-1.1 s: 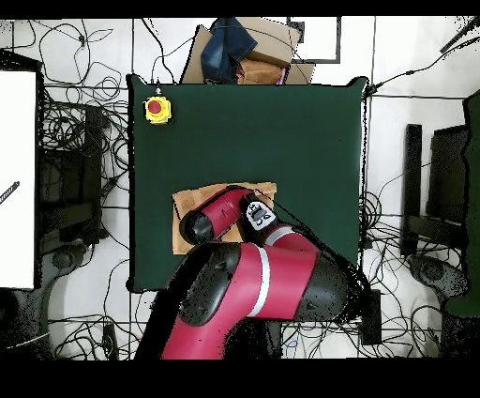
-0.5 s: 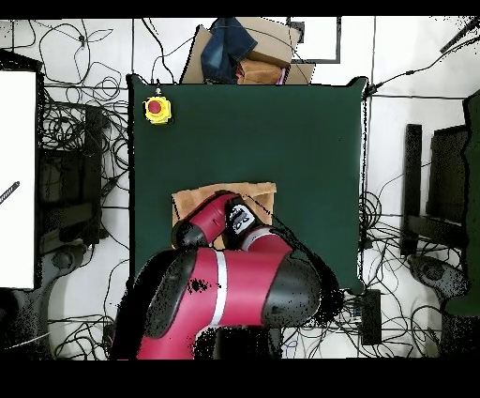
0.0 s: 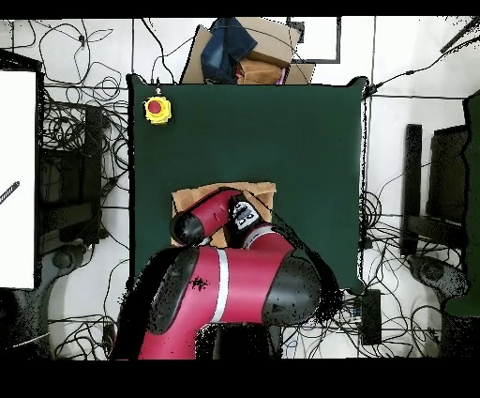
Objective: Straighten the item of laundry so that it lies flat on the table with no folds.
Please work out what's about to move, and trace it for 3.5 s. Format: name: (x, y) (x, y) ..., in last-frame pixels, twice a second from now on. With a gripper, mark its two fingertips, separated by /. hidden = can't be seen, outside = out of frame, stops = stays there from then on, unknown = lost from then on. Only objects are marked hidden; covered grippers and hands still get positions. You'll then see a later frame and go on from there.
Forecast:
tan towel: (223, 219) (223, 219) (223, 218) (223, 215) (223, 209) stops
gripper: (196, 223)/(207, 218) (197, 221)/(208, 217) (199, 219)/(210, 215) (204, 204)/(215, 201) (206, 190)/(218, 187) (207, 184)/(219, 181) (208, 182)/(220, 179) (205, 178)/(218, 175)

